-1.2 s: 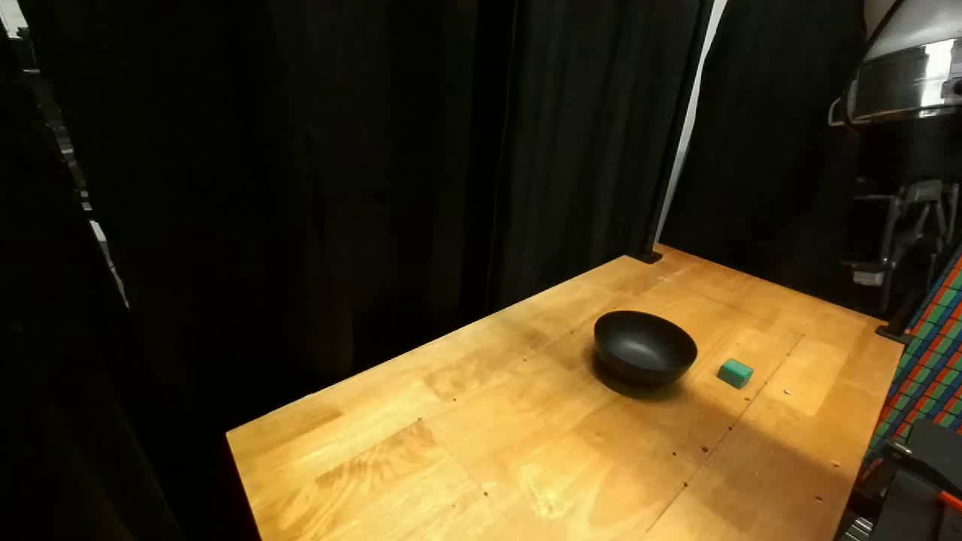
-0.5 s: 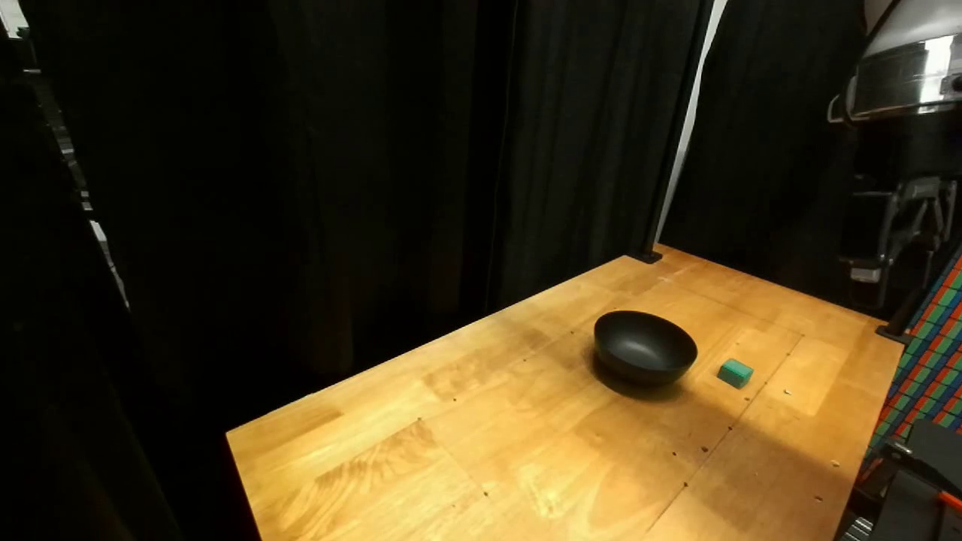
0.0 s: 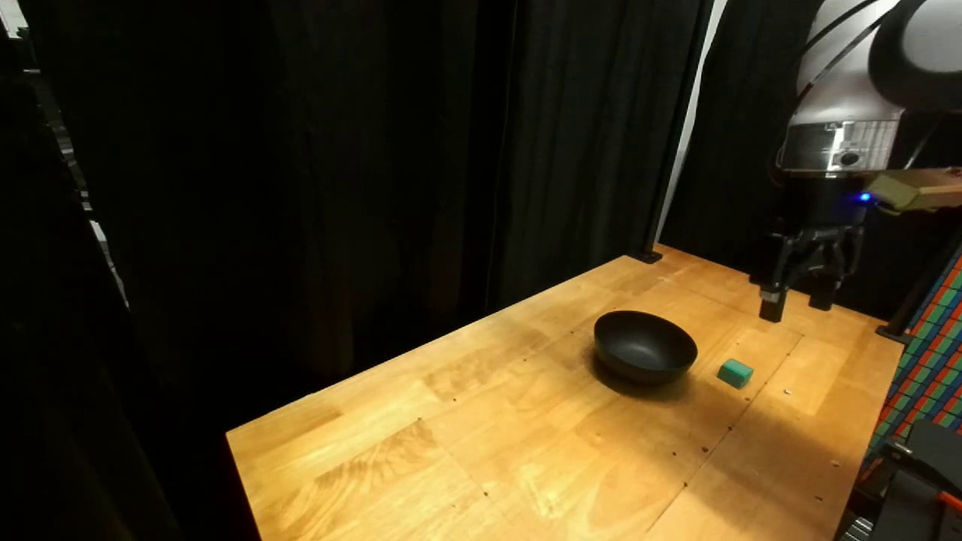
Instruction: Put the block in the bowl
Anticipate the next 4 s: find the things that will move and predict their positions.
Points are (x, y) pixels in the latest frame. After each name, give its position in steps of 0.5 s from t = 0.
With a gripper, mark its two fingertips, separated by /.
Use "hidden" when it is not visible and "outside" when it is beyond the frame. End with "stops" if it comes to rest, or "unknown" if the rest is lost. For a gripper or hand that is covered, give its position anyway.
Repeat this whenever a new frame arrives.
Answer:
green block: (735, 373) (735, 373) (735, 373) (737, 373) (740, 374) (752, 366) (738, 330) (707, 327) (671, 337)
gripper: (819, 308)/(774, 320) (792, 336)/(746, 345) (779, 349)/(734, 355) (764, 363)/(719, 368) (763, 379)/(728, 382) (770, 377)/(741, 377) (763, 332)/(732, 327) (711, 345)/(681, 337) (679, 348)/(650, 341)

